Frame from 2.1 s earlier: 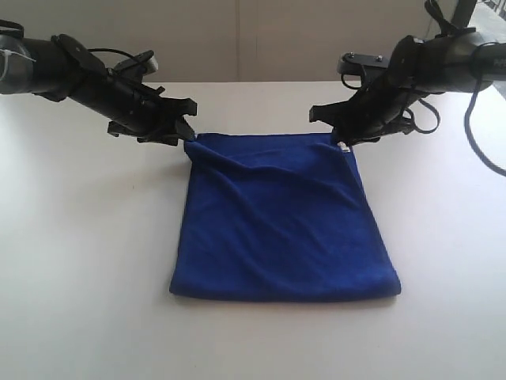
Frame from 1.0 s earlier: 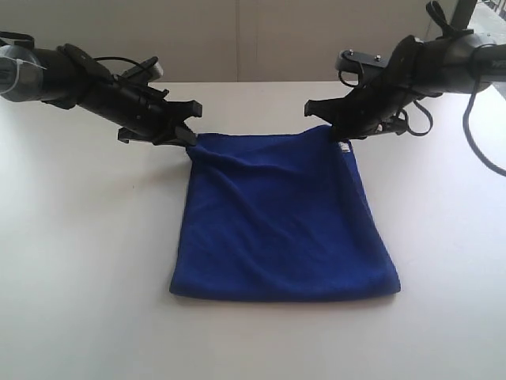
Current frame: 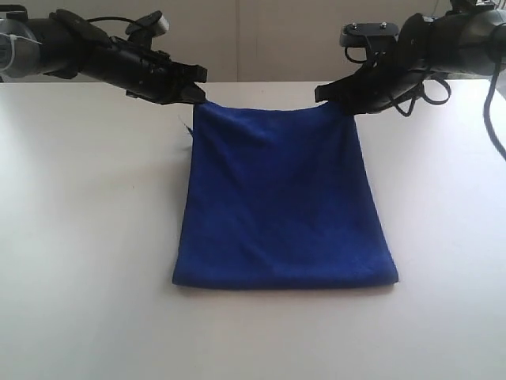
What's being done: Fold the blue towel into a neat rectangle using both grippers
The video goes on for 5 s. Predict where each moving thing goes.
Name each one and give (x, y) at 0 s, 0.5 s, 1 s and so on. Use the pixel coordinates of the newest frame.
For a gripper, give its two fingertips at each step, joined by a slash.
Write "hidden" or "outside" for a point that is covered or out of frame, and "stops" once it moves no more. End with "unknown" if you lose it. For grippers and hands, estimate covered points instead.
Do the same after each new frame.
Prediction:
blue towel: (279, 203) (279, 208) (279, 212) (279, 213) (279, 214) (279, 214) (279, 214) (279, 213) (278, 213) (277, 213) (266, 218)
robot's left gripper: (200, 97)/(202, 97) (196, 116)/(198, 115) (183, 115)/(208, 110) (191, 133)/(193, 133) (161, 176)/(163, 176) (180, 233)/(181, 235) (190, 236)/(189, 258) (188, 254)/(180, 293) (189, 262)/(181, 300) (189, 266)/(186, 284) (181, 247)/(181, 252)
robot's right gripper: (345, 110)/(346, 110) (342, 131)/(343, 131) (333, 127)/(351, 126) (353, 143)/(354, 143) (379, 178)/(379, 178) (384, 221)/(384, 221) (375, 257)/(378, 230) (363, 266)/(372, 222) (377, 294)/(383, 248) (378, 279)/(381, 257) (382, 265)/(382, 264)

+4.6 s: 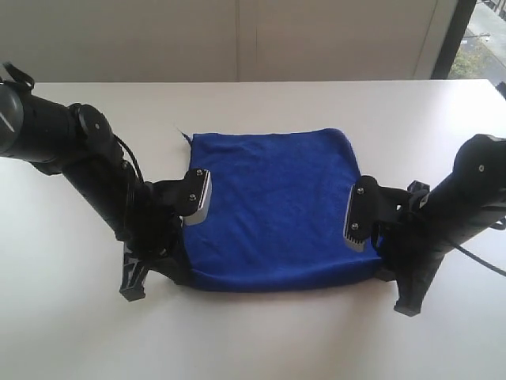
blue towel: (277, 214) (264, 219) (255, 214) (251, 192) (250, 177) stops
robot's left gripper: (188, 272)/(187, 277) (175, 251)/(175, 256) (151, 235)/(152, 240) (161, 142)/(164, 146) (157, 133)/(160, 137) (168, 123)/(170, 127) (163, 114)/(179, 132) (165, 121)/(183, 142) (182, 123)/(184, 124) (181, 170)/(183, 171) (181, 170)/(183, 171)
robot's right gripper: (379, 278)/(382, 256) (382, 273)/(382, 271) (363, 238)/(363, 236) (345, 165)/(346, 164) (337, 138)/(338, 137) (337, 138)/(338, 137) (333, 131)/(349, 110) (338, 128)/(353, 118) (323, 117)/(323, 117) (319, 133)/(320, 133) (319, 133)/(332, 133)

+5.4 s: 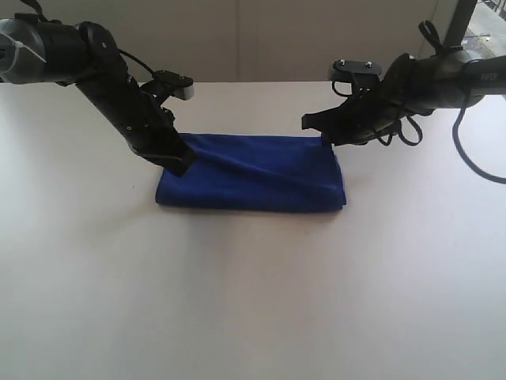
robot's left gripper: (181, 170)/(183, 171) (181, 169)/(183, 170) (182, 168)/(183, 169) (176, 145)/(178, 146) (182, 167)/(184, 168) (172, 188)/(173, 188) (171, 173)/(173, 173) (192, 189)/(194, 189) (188, 198)/(189, 198) (181, 159)/(182, 159) (138, 161)/(140, 162)
robot's right gripper: (321, 139)/(334, 140) (326, 137)/(326, 137) (327, 125)/(328, 125) (324, 115)/(337, 114) (286, 135)/(286, 135) (279, 155)/(279, 155) (277, 151)/(277, 151) (255, 139)/(255, 139) (257, 141)/(257, 141) (292, 129)/(292, 129) (343, 148)/(343, 148)

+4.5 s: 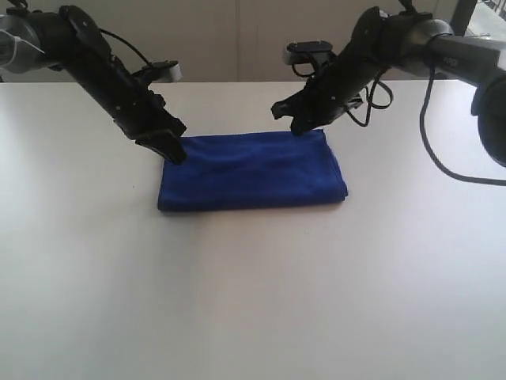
blue towel: (251, 172) (251, 172) (251, 172) (251, 172) (251, 172) (251, 172) (251, 172) (251, 172) (250, 180) (250, 187) (251, 190)
robot's left gripper: (181, 159)/(182, 159) (138, 161)/(140, 162) (142, 176)/(144, 176) (145, 188)/(147, 188) (161, 193)/(163, 193) (135, 180)/(137, 181) (150, 171)/(171, 171) (155, 194)/(171, 194) (162, 204)/(165, 204) (159, 210)/(162, 210) (156, 210)/(165, 210)
robot's right gripper: (292, 129)/(292, 129) (343, 148)/(343, 148) (345, 167)/(345, 167) (341, 177)/(341, 177) (345, 190)/(346, 190) (354, 160)/(354, 160) (330, 168)/(346, 169) (331, 189)/(342, 189) (339, 202)/(340, 202) (342, 219)/(343, 219) (340, 216)/(344, 216)

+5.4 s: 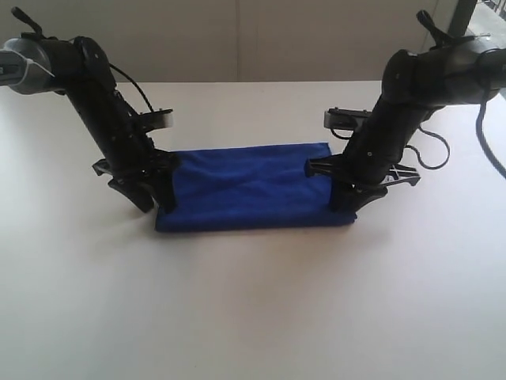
robot's left gripper: (147, 209)/(174, 209) (125, 160)/(132, 159) (31, 119)/(34, 119) outside outside stops
robot's right gripper: (331, 208)/(349, 209) (357, 167)/(368, 167) (416, 93)/(417, 93) (496, 117)/(496, 117) (499, 135)/(499, 135) outside outside outside outside outside outside

